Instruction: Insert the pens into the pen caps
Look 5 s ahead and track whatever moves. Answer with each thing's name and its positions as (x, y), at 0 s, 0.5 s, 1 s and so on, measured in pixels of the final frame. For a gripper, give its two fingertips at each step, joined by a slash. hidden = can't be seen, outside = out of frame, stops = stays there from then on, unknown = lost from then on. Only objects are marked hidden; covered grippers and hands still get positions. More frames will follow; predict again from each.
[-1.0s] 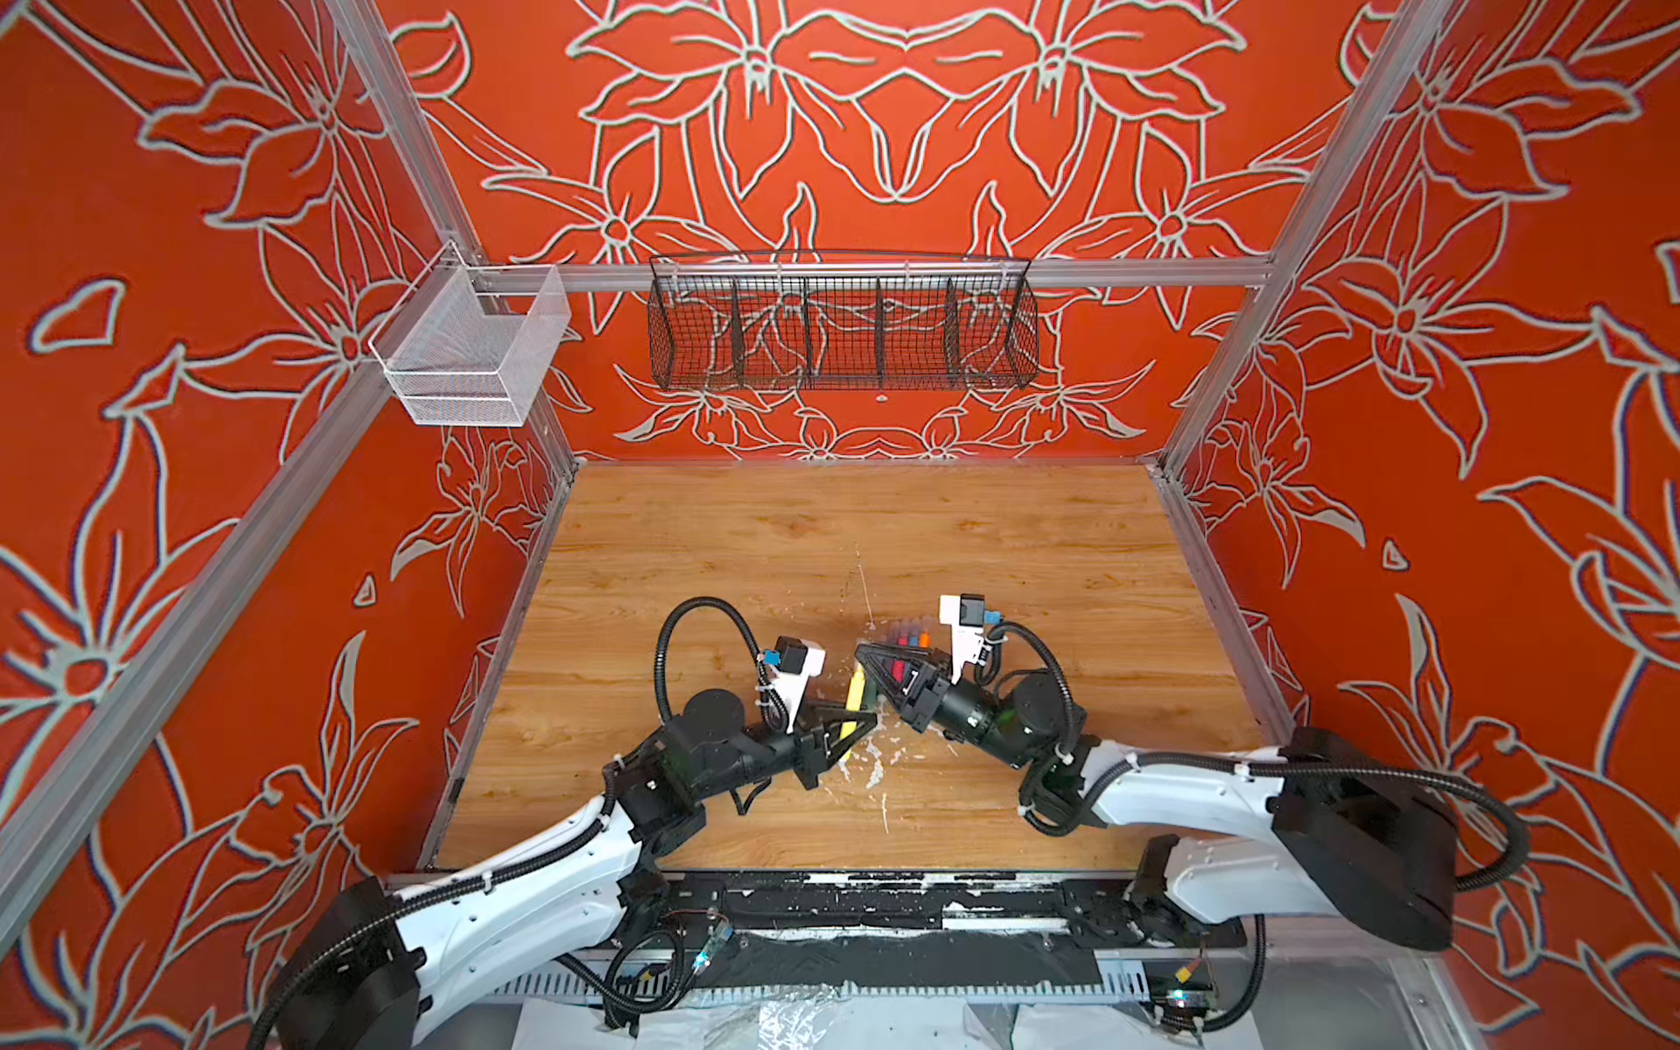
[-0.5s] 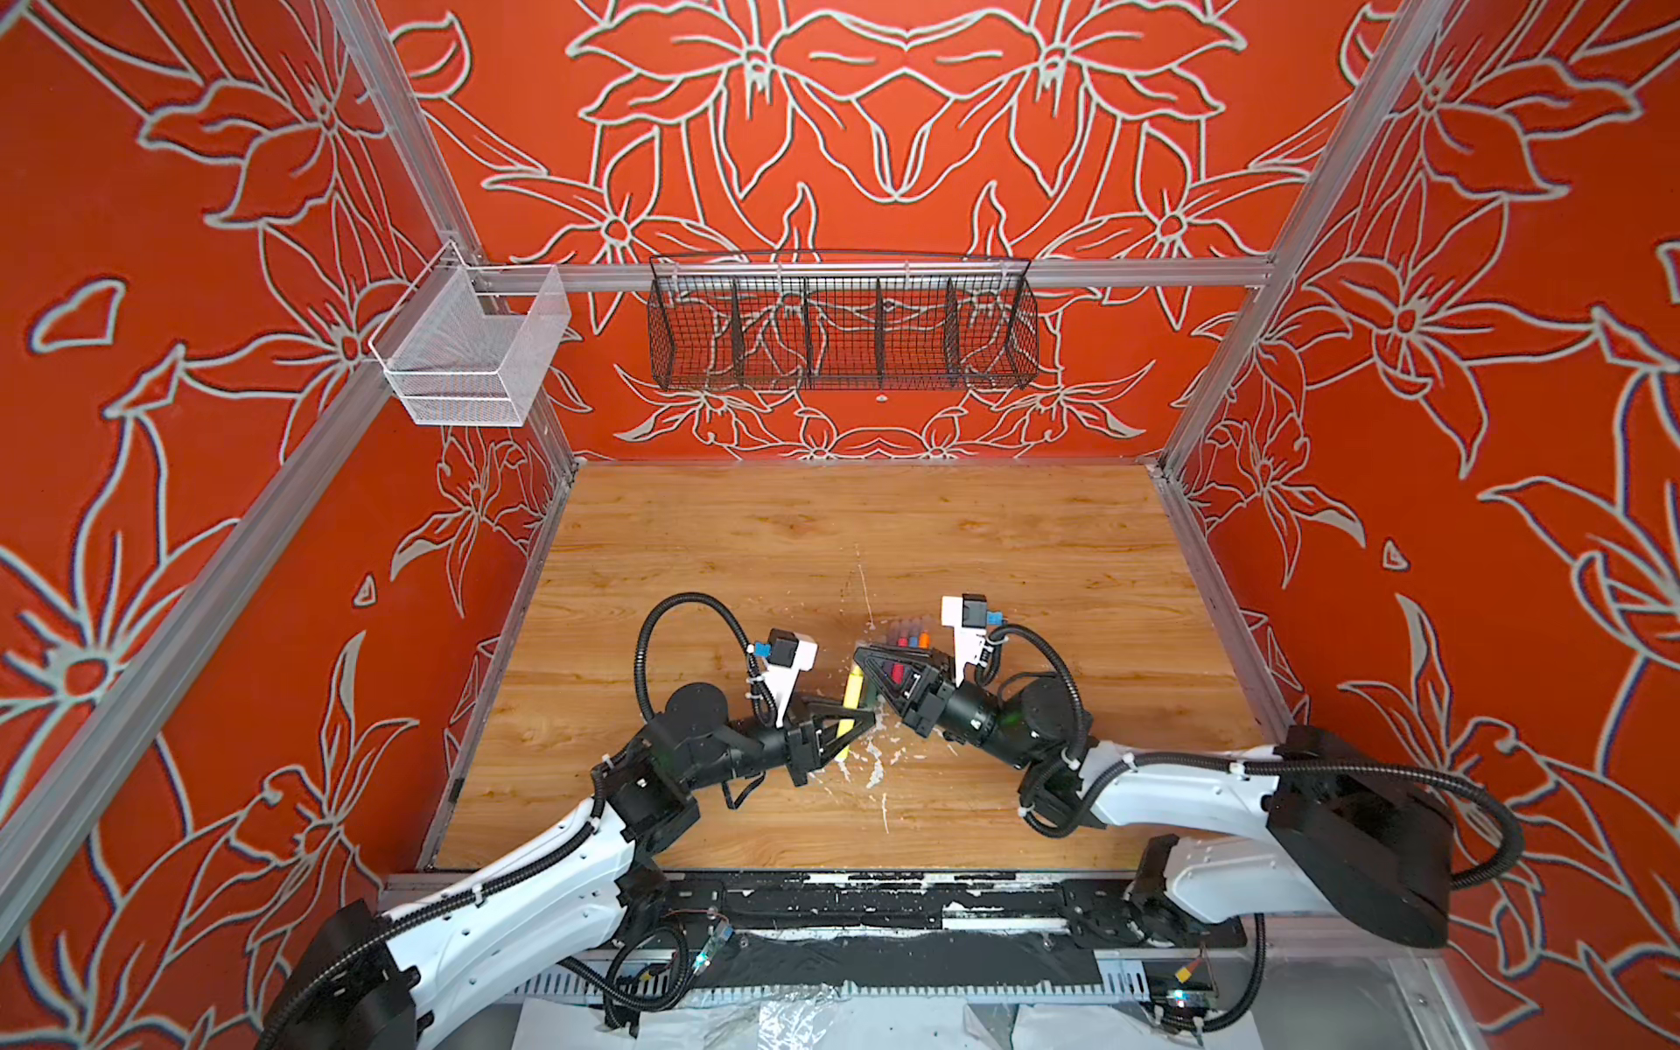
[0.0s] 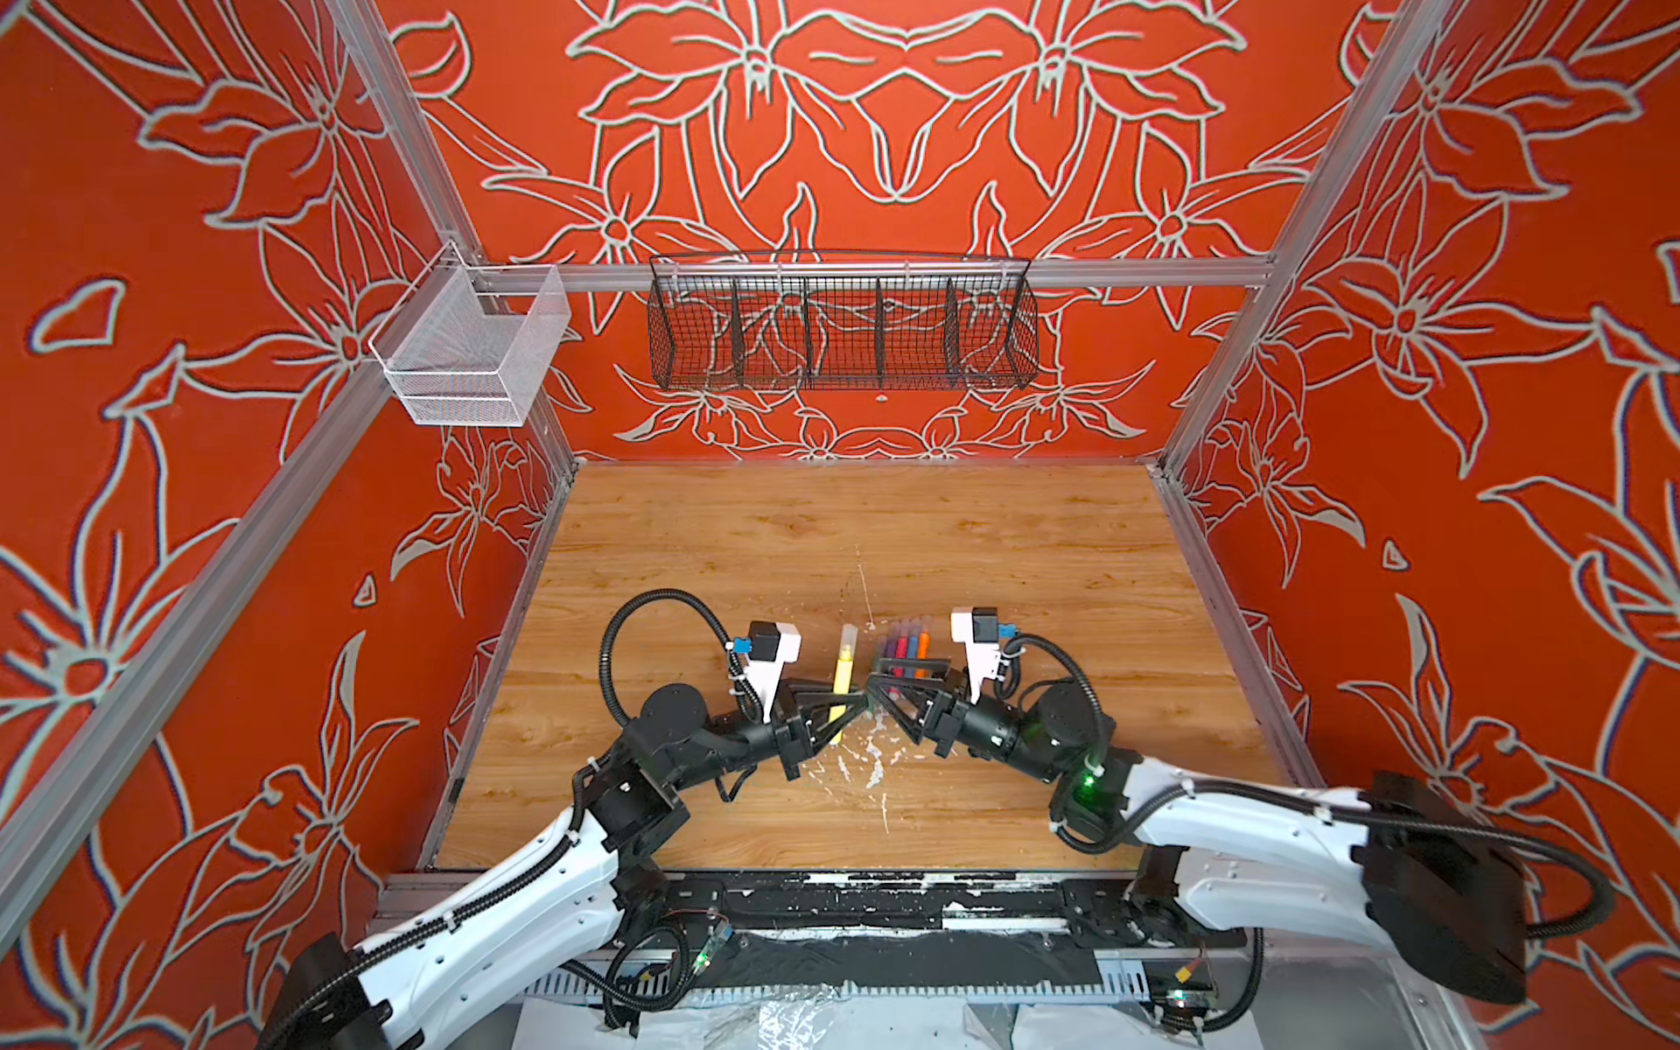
yellow pen with clear cap: (843, 672) (856, 691) (864, 701) (866, 700) (866, 692) (866, 675) (854, 672) (843, 673) (835, 675) (806, 672) (814, 664)
left gripper: (864, 703)/(848, 693) (873, 722)/(857, 708) (878, 733)/(863, 717) (879, 730)/(864, 716) (879, 720)/(864, 707) (879, 700)/(864, 687) (865, 698)/(851, 682) (856, 699)/(842, 685) (850, 701)/(835, 688) (822, 696)/(798, 694) (829, 688)/(804, 687)
right gripper: (872, 682)/(879, 661) (883, 673)/(900, 648) (875, 668)/(892, 643) (863, 663)/(874, 644) (859, 656)/(865, 642) (865, 639)/(873, 625) (854, 637)/(861, 624) (842, 639)/(851, 626) (832, 640)/(843, 627) (850, 691)/(884, 660) (918, 675)/(970, 654)

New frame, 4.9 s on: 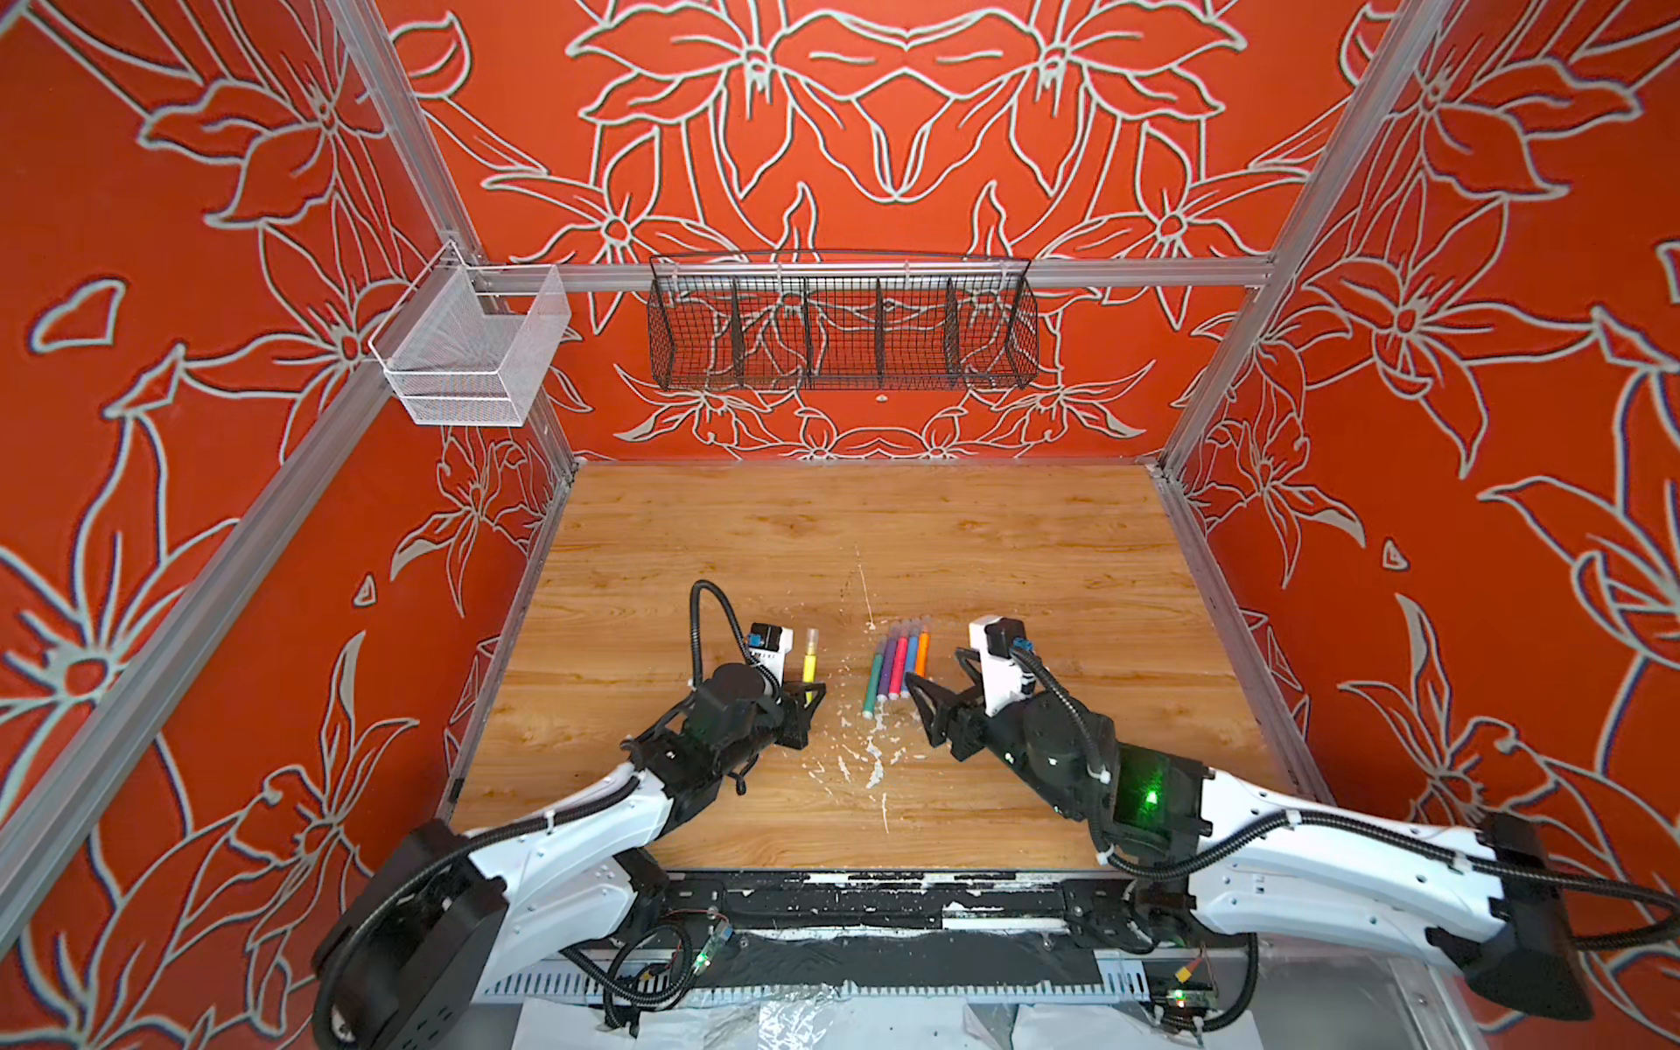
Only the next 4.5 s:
yellow pen with clear cap: (809, 664) (837, 664) hidden (864, 685) stops
left gripper: (824, 688)/(798, 688) (850, 688)/(827, 685) (866, 683)/(847, 681) (873, 680)/(850, 676) (811, 640)/(788, 647) (771, 627)/(747, 637) (741, 623)/(716, 634) (711, 619)/(685, 630) stops
right gripper: (906, 677)/(958, 654) (966, 667)/(1016, 654) (992, 651)/(1040, 645) (1000, 596)/(1043, 597) (1051, 612)/(1095, 604) (1065, 618)/(1105, 613) (1066, 616)/(1101, 617) stops

